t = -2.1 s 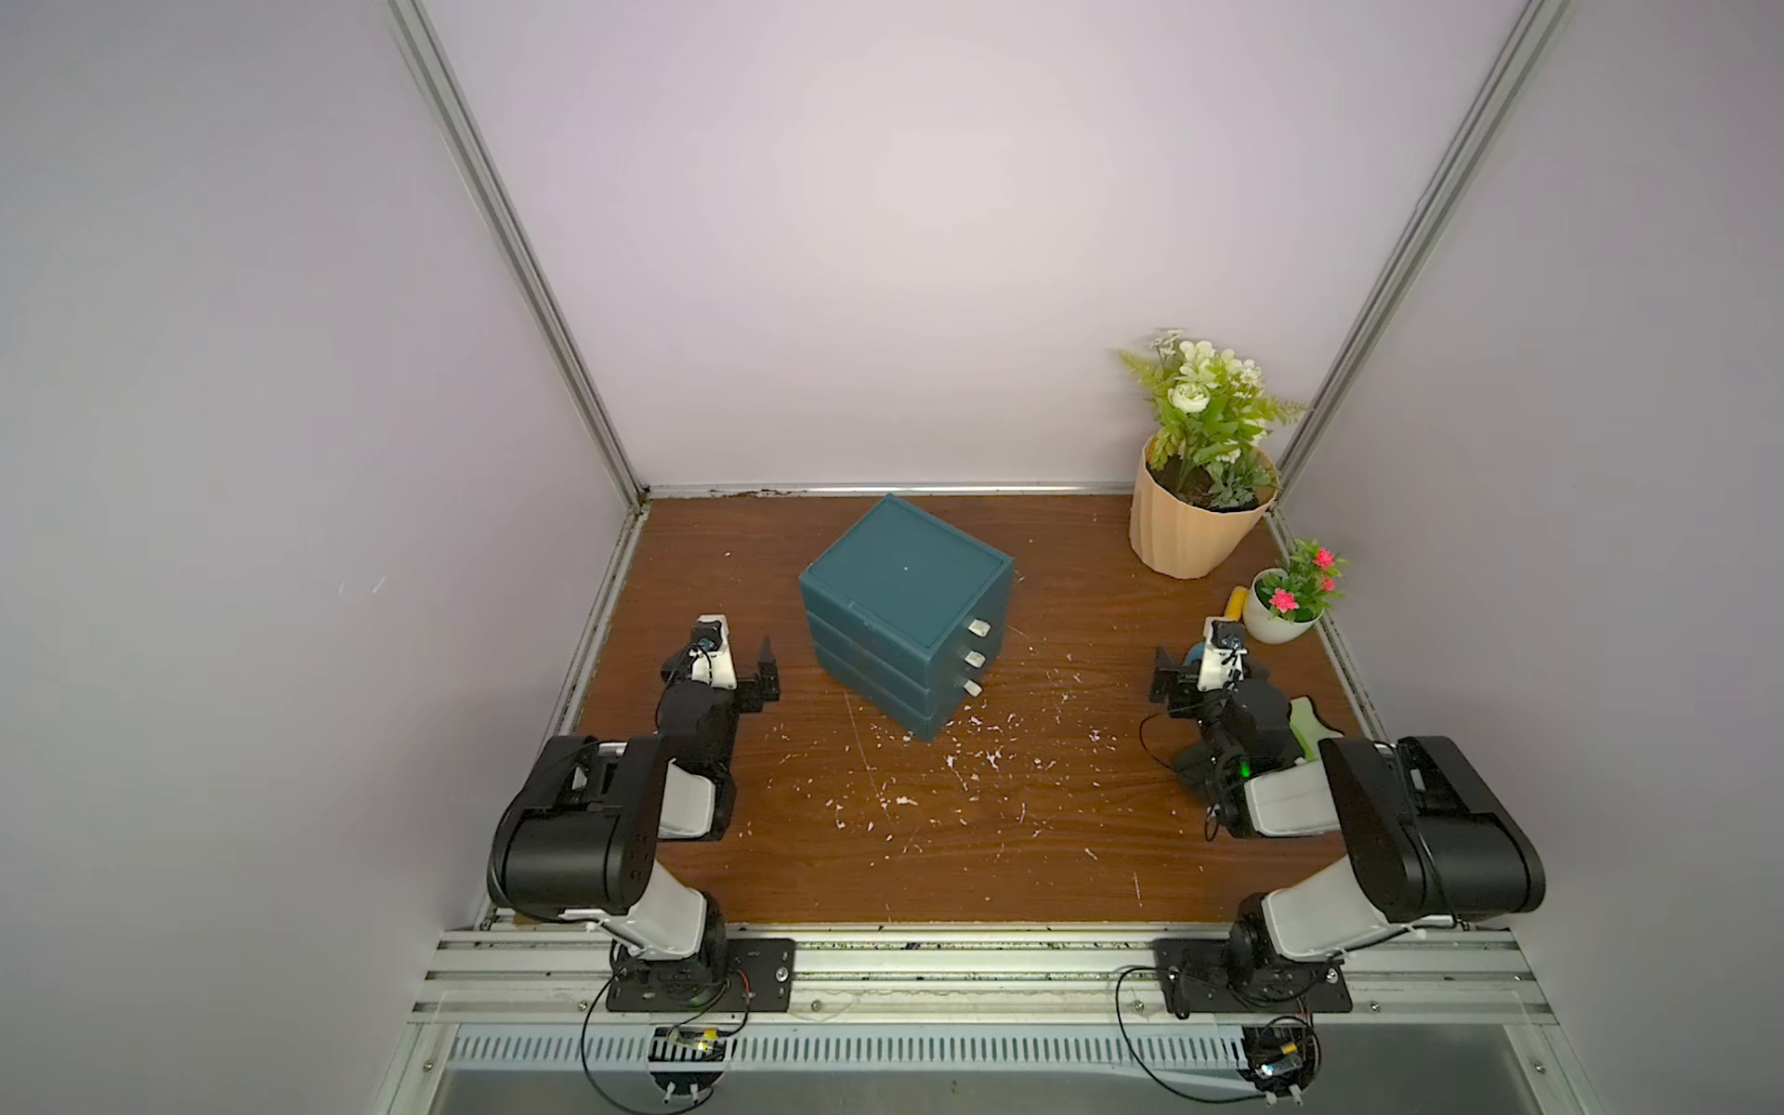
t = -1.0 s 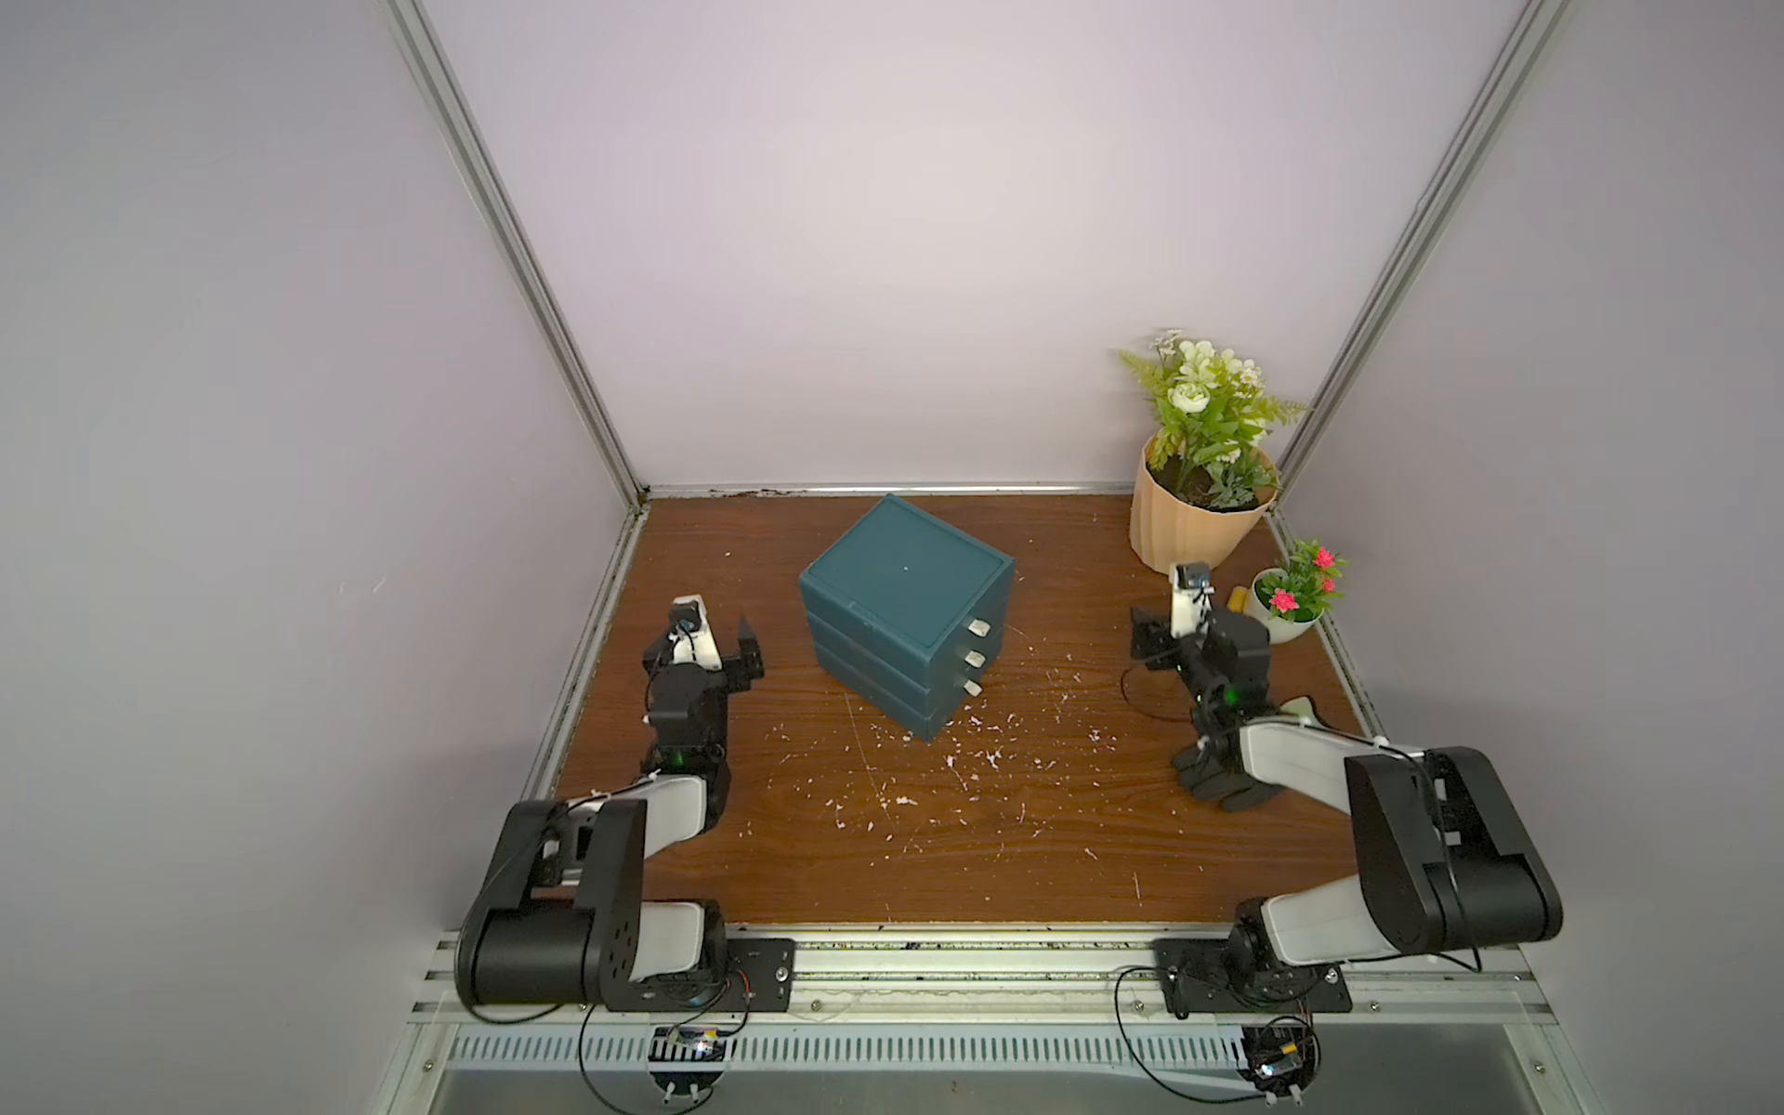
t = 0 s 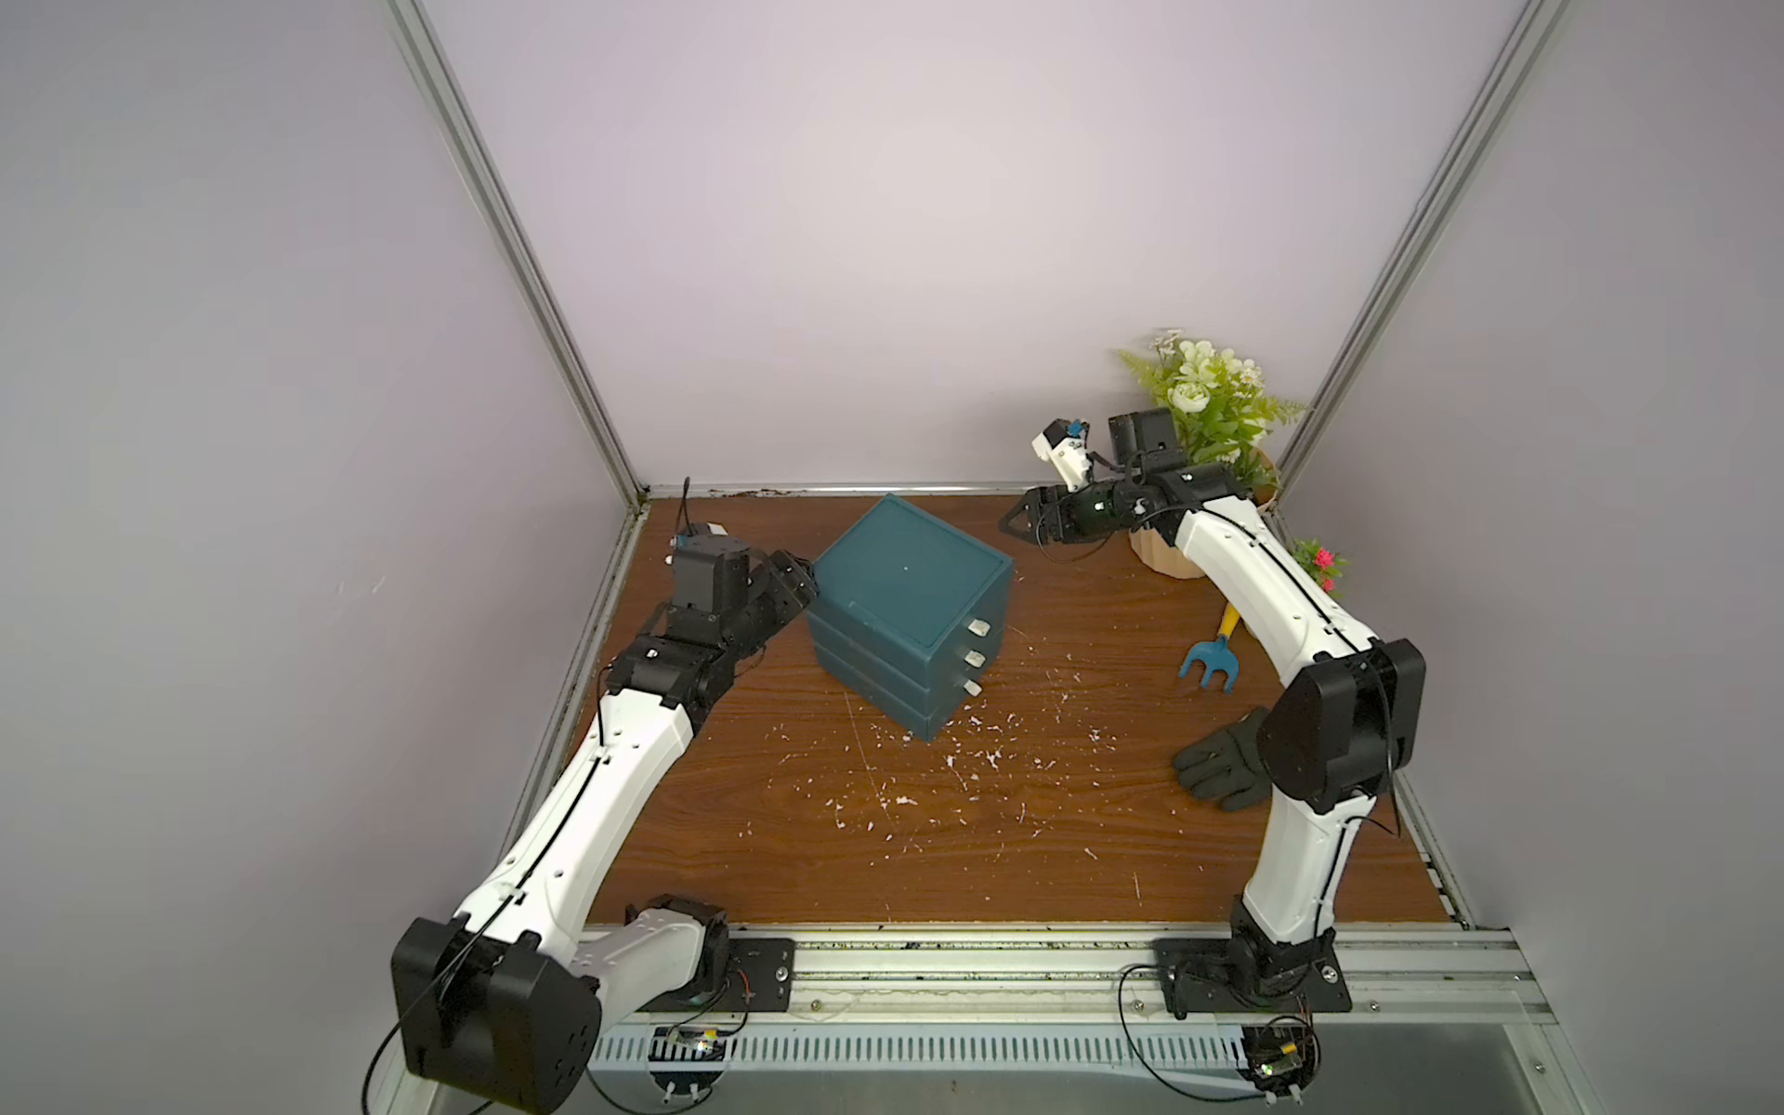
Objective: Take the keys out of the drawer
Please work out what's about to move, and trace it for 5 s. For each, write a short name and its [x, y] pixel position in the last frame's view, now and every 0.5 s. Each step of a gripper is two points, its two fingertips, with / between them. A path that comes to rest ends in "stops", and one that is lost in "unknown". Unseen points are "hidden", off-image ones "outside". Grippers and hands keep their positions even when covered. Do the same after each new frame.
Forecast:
left gripper: [806, 560]/[814, 583] [823, 573]/[826, 595] [837, 575]/[833, 598] [849, 566]/[844, 589] [866, 540]/[865, 562] [883, 516]/[883, 535] [885, 507]/[885, 526] [880, 505]/[880, 524] [861, 486]/[865, 507] [871, 528]/[875, 548] [905, 618]/[908, 635]
right gripper: [1003, 516]/[1012, 532] [959, 557]/[971, 569] [954, 582]/[966, 594] [954, 597]/[967, 611] [961, 605]/[973, 619] [961, 593]/[972, 607] [957, 577]/[968, 591] [956, 568]/[967, 582] [956, 534]/[969, 548] [971, 523]/[986, 540] [996, 540]/[1012, 562]

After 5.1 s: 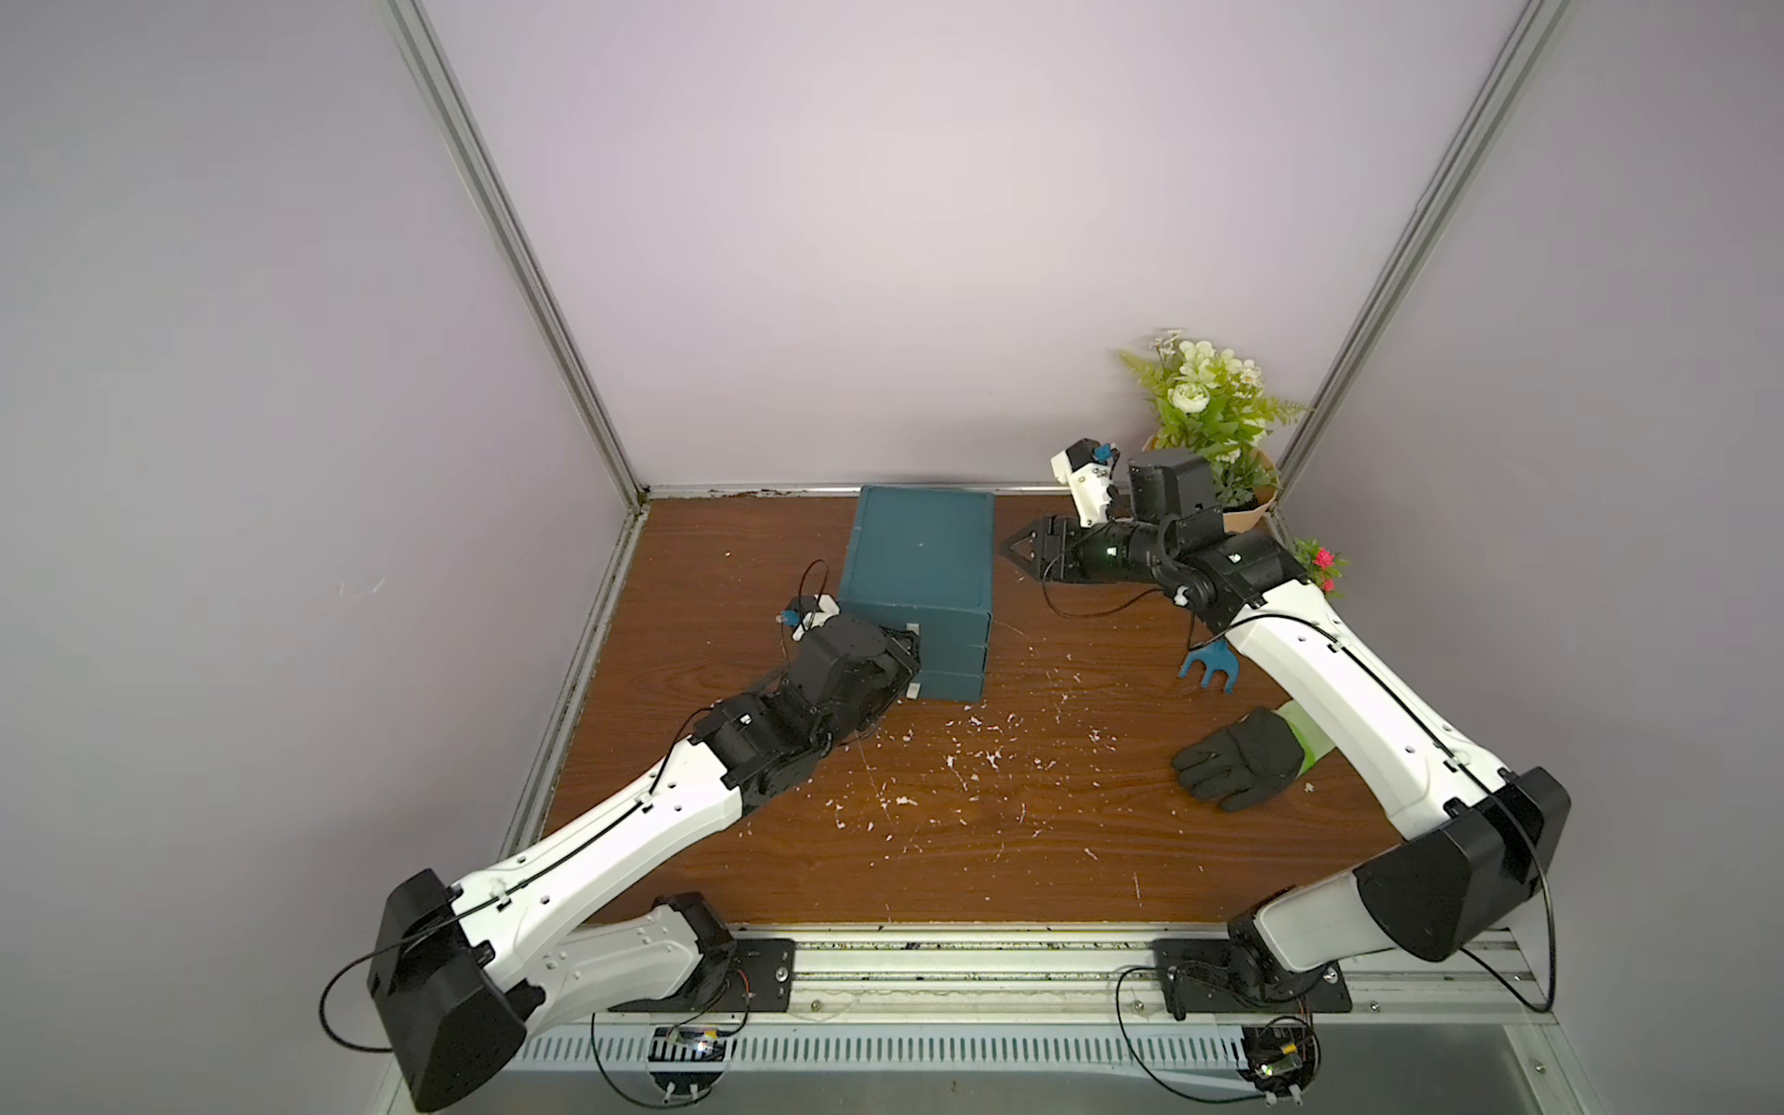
teal drawer with white pull tab: [917, 569] [917, 569] [917, 569] [917, 569] [917, 569] [917, 569] [917, 570] [917, 571] [919, 584] [920, 608] [920, 636]
left gripper: [911, 636]/[914, 652] [914, 632]/[918, 647] [917, 628]/[922, 642] [909, 632]/[915, 646] [902, 640]/[907, 654] [906, 634]/[913, 646] [910, 631]/[918, 641] [911, 632]/[920, 641] [911, 648]/[920, 656] [909, 672]/[918, 680] [906, 700]/[914, 708]
right gripper: [1001, 544]/[1017, 566] [1003, 546]/[1019, 568] [1006, 549]/[1020, 571] [1006, 553]/[1020, 575] [1002, 554]/[1015, 577] [999, 553]/[1013, 575] [991, 546]/[1006, 568] [981, 537]/[997, 557] [952, 565]/[967, 583] stops

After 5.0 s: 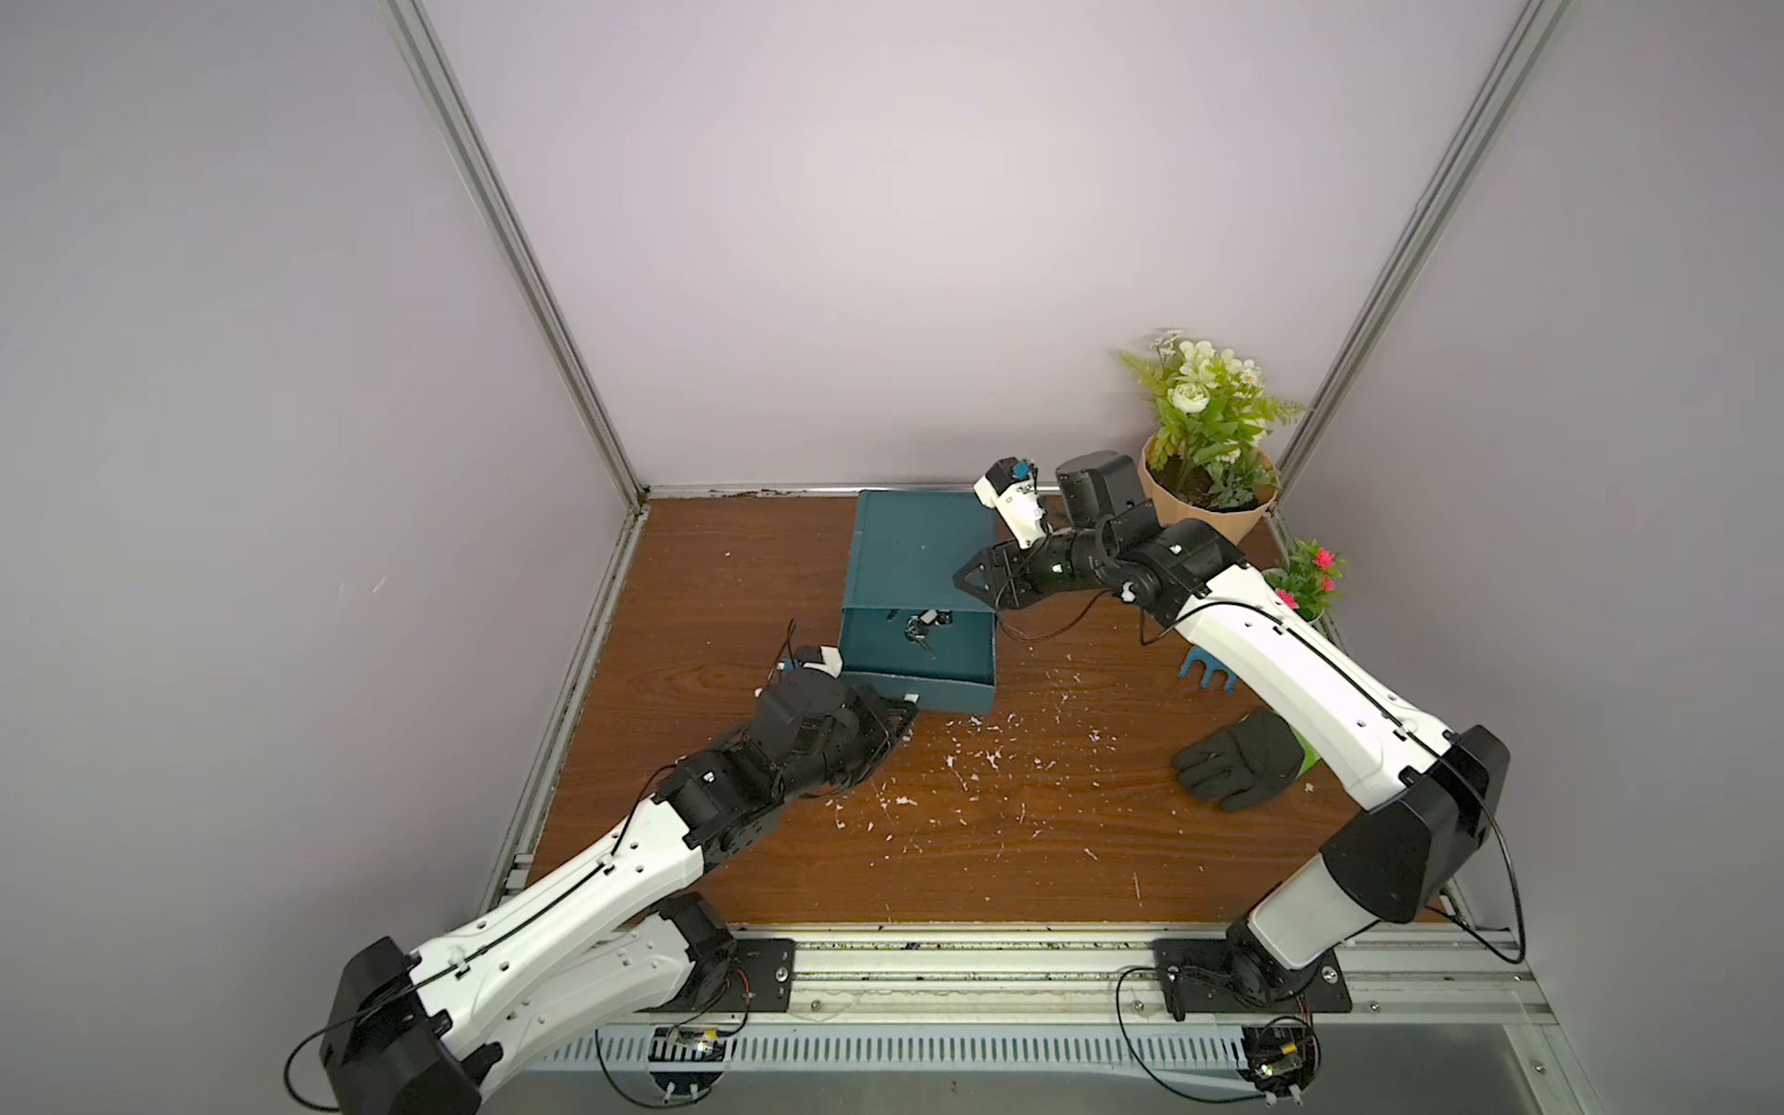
teal drawer with white pull tab: [920, 636] [917, 647] [924, 655] [925, 662] [922, 670] stops
left gripper: [906, 700]/[914, 708] [903, 711]/[911, 719] [910, 719]/[918, 727] [910, 726]/[919, 735] [906, 734]/[914, 742] [905, 738]/[907, 751] [891, 721]/[884, 754] [840, 626]/[850, 662] [790, 619]/[806, 667] [808, 618]/[818, 671] [818, 614]/[827, 667]
right gripper: [953, 577]/[967, 594] [967, 591]/[981, 608] [951, 620]/[969, 636] [934, 639]/[954, 653] [914, 655]/[935, 671] [911, 664]/[931, 681] [910, 666]/[932, 683] [908, 667]/[931, 687] [881, 667]/[907, 693] [875, 659]/[900, 686] [890, 658]/[912, 682]

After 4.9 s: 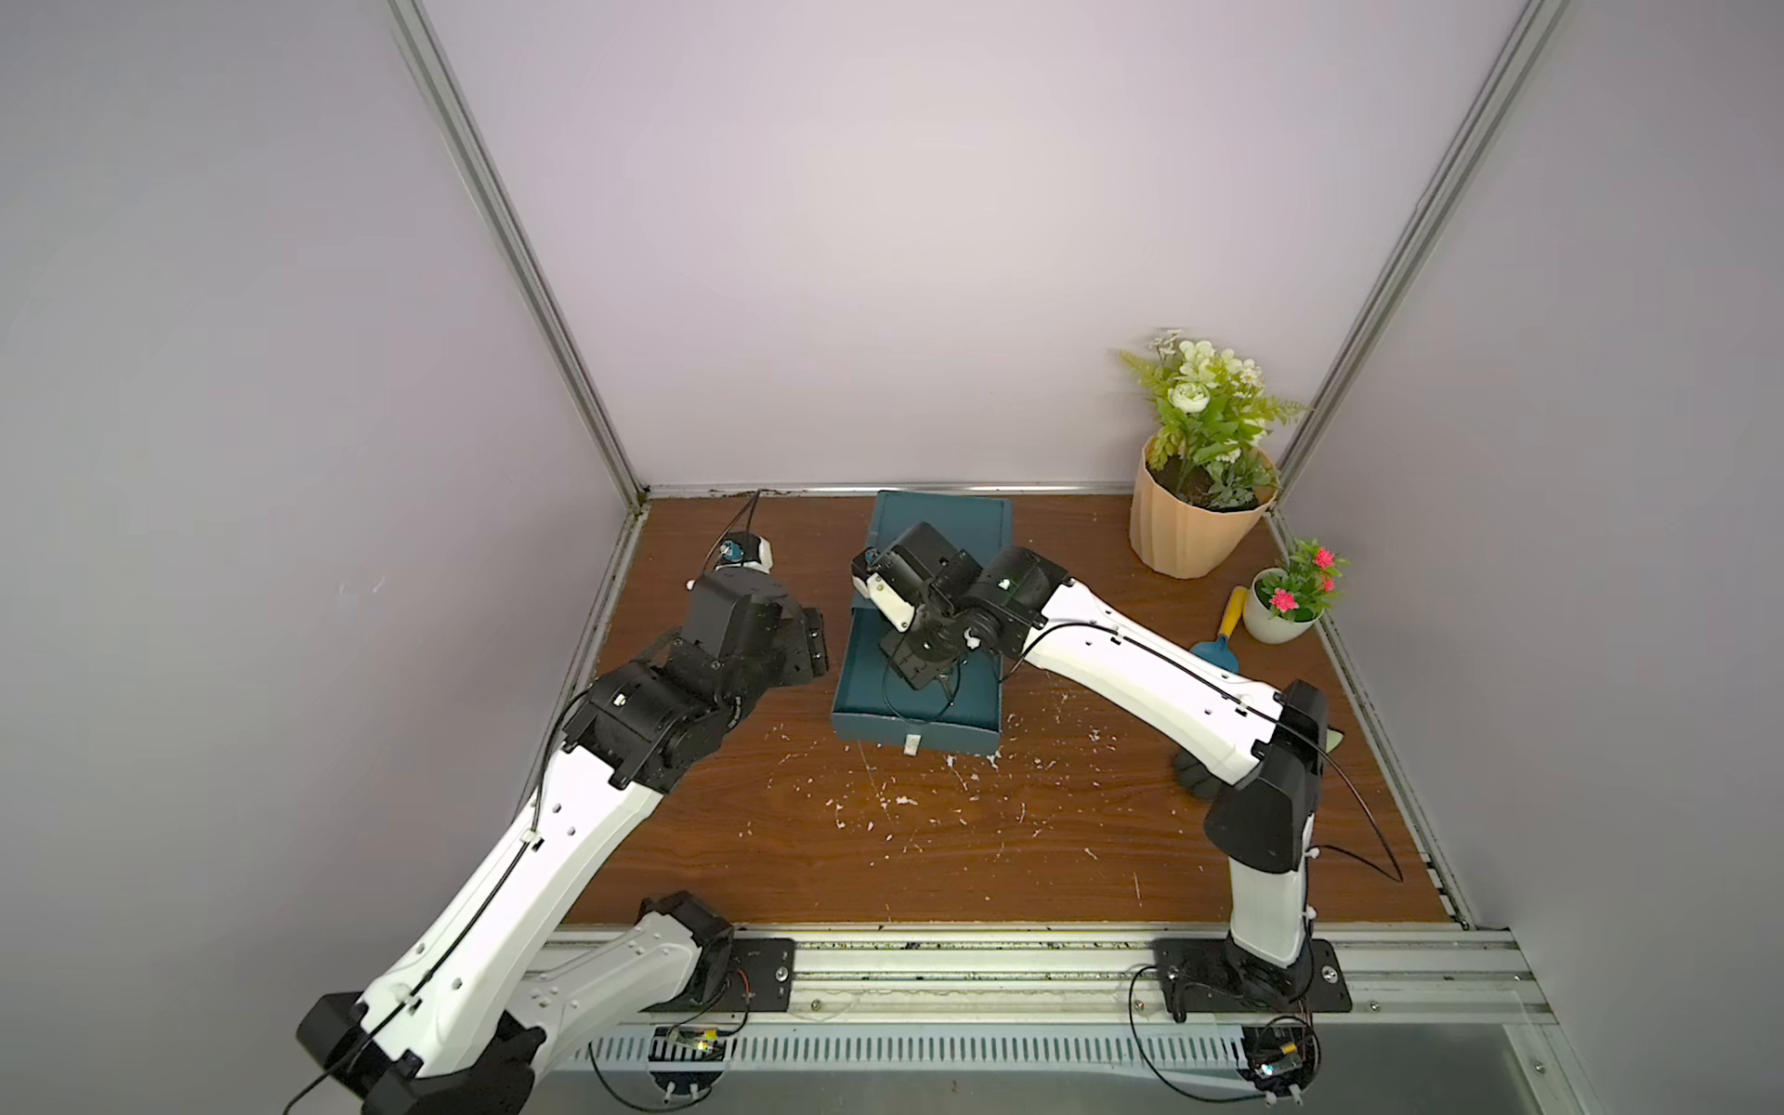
right gripper: [886, 652]/[909, 677] [903, 680]/[926, 702] [904, 677]/[926, 700] [908, 669]/[930, 693] [917, 680]/[936, 699] [915, 678]/[935, 698] [910, 675]/[930, 694] [887, 661]/[909, 680] stops

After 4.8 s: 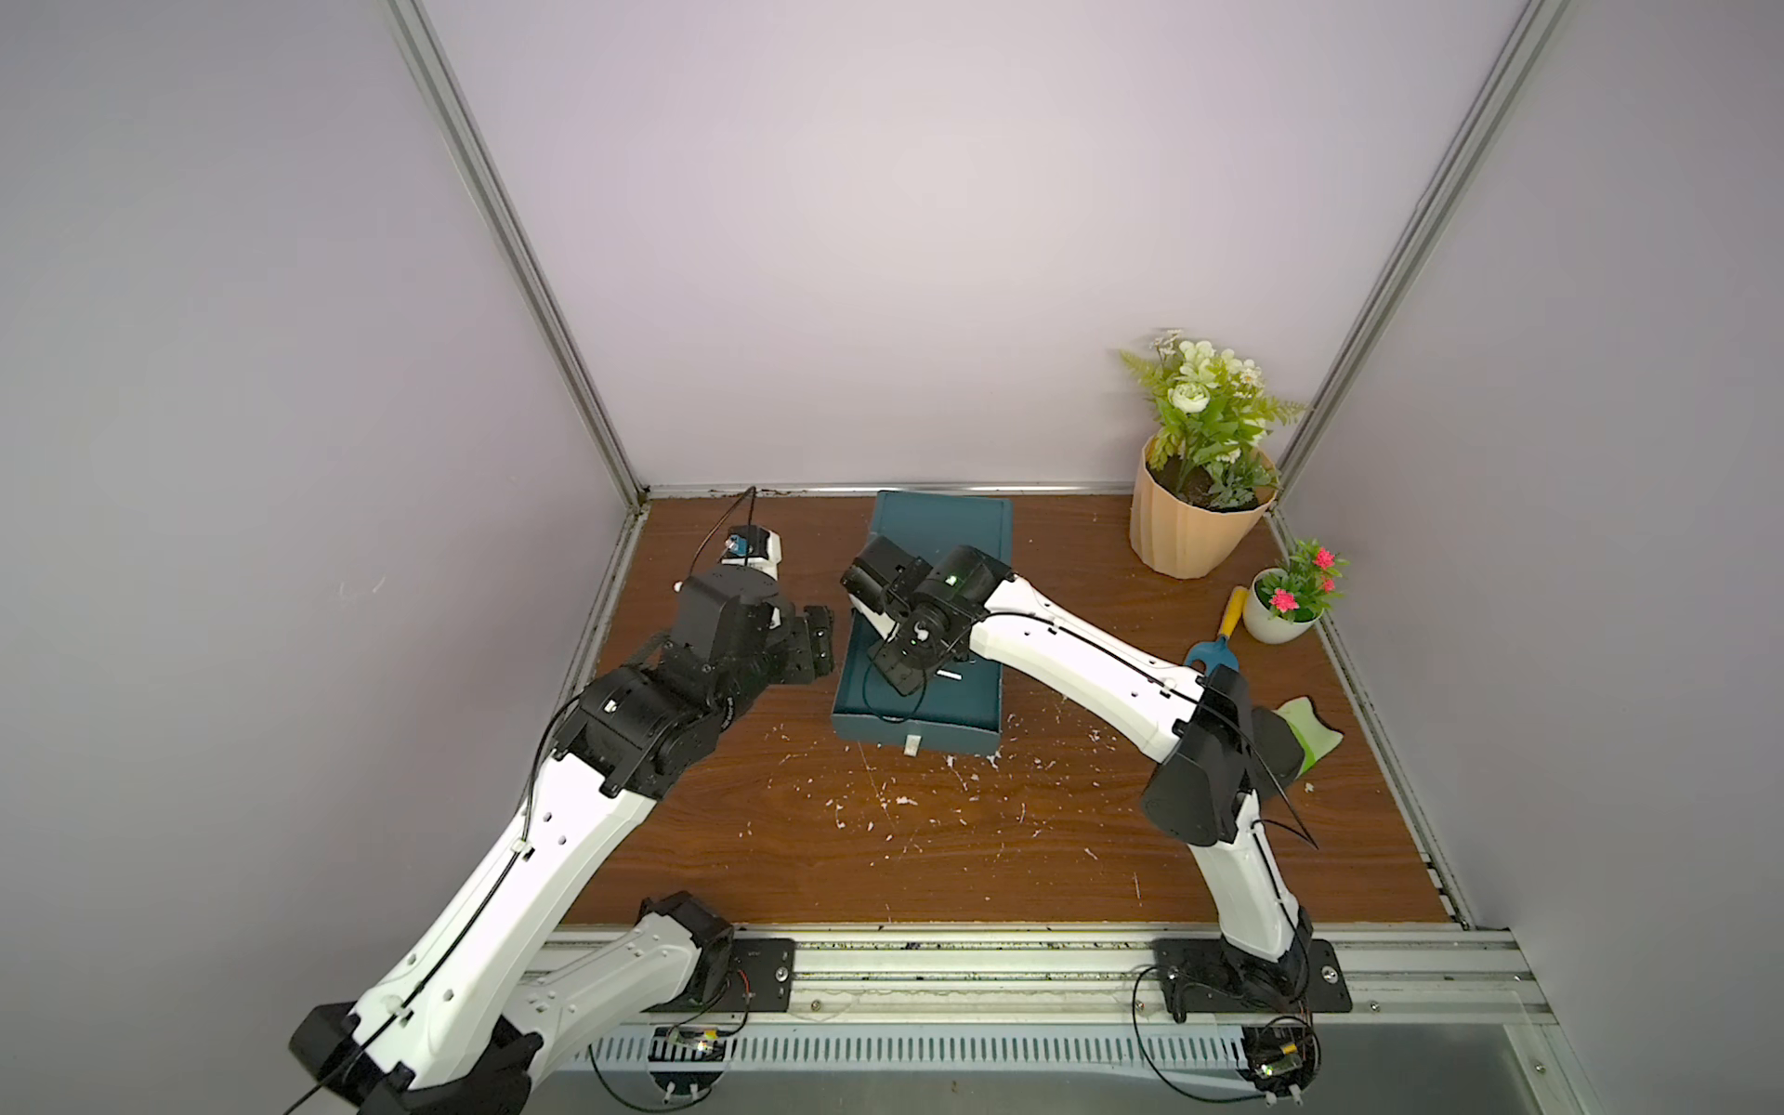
left gripper: [831, 610]/[831, 666] [831, 610]/[831, 666] [836, 610]/[833, 669] [874, 606]/[857, 663] [939, 628]/[907, 672] [971, 655]/[932, 691] [969, 674]/[928, 709] [947, 668]/[909, 708] [895, 625]/[869, 679] [852, 627]/[839, 689] [821, 633]/[817, 697]
right gripper: [884, 666]/[903, 686] [881, 649]/[900, 669] [878, 647]/[898, 666] [948, 619]/[963, 662] [1064, 638]/[1068, 699] [1111, 653]/[1108, 712] [1091, 644]/[1088, 690] [1035, 638]/[1040, 675] [924, 636]/[950, 670] [891, 659]/[924, 685] [874, 648]/[905, 676]

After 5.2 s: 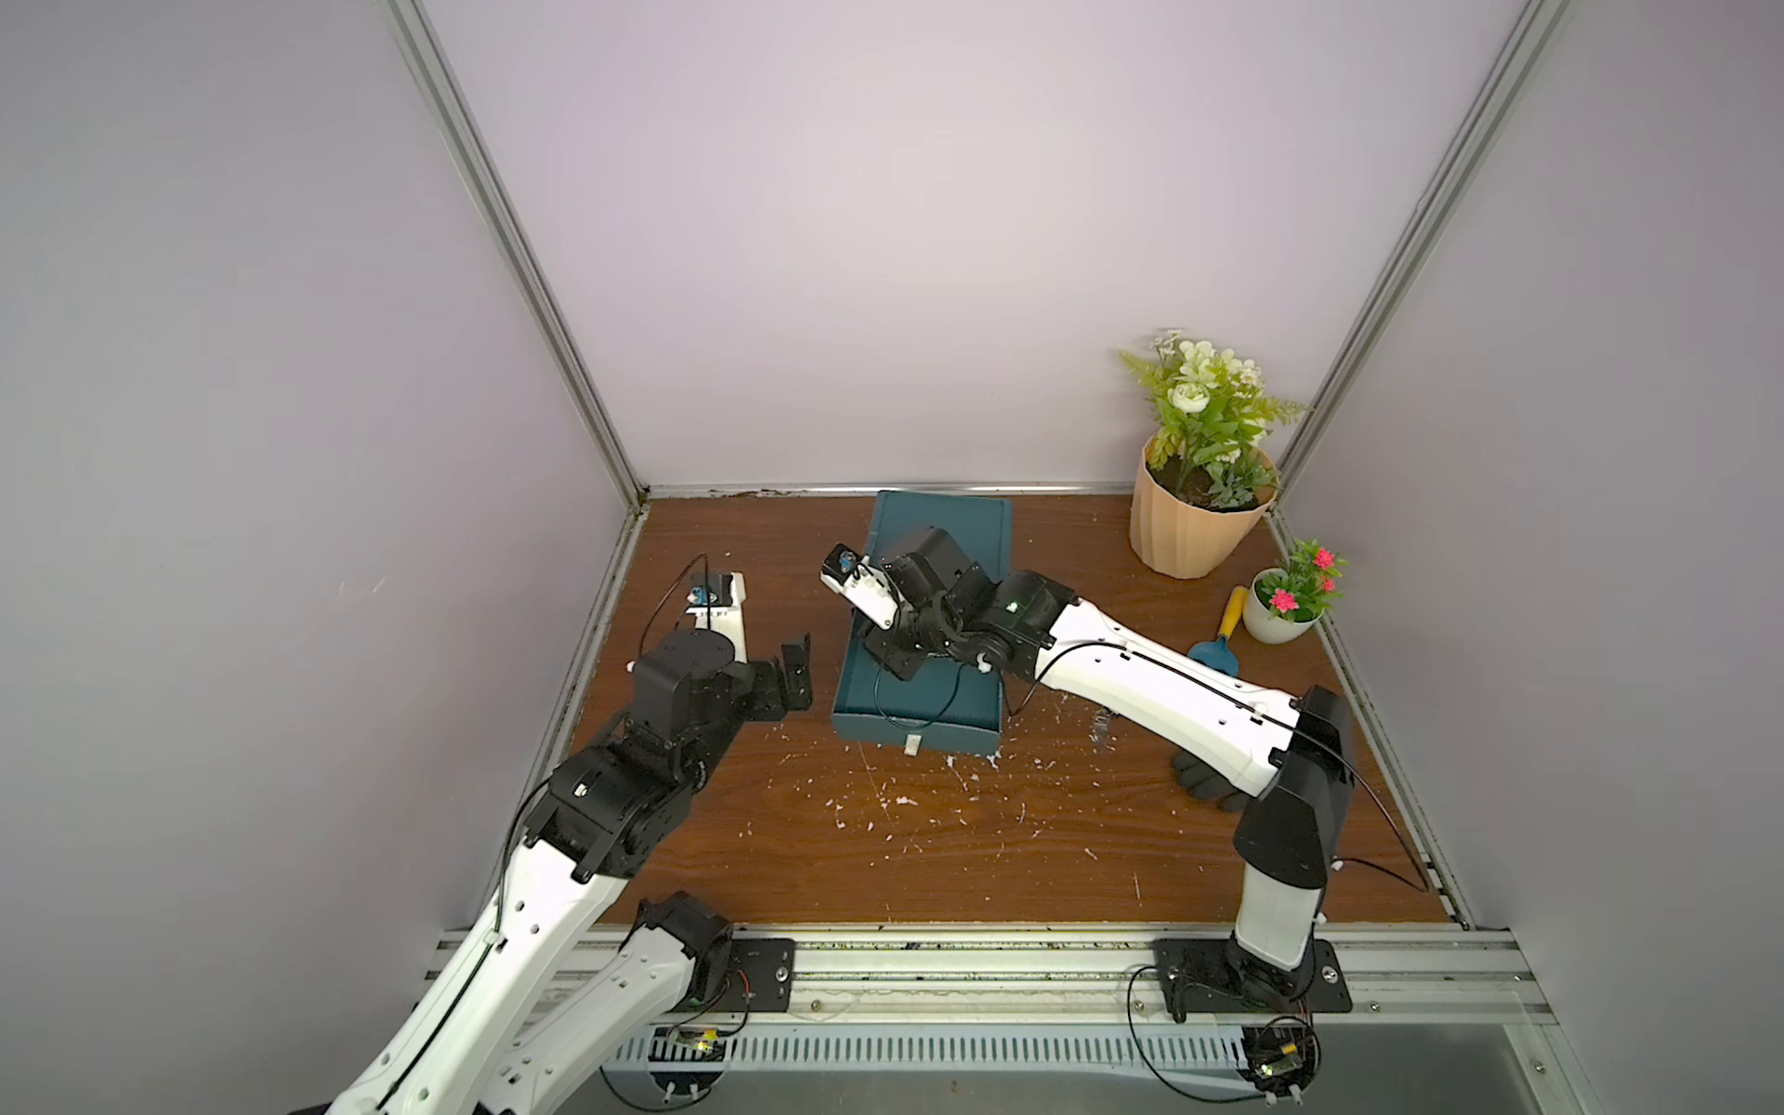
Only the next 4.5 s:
right gripper: [867, 644]/[898, 672] [858, 646]/[888, 676] [856, 655]/[884, 683] [872, 670]/[900, 698] [877, 659]/[908, 692] [871, 653]/[903, 686] [871, 660]/[903, 690] [874, 658]/[907, 687] [882, 631]/[914, 663] [889, 604]/[920, 639]

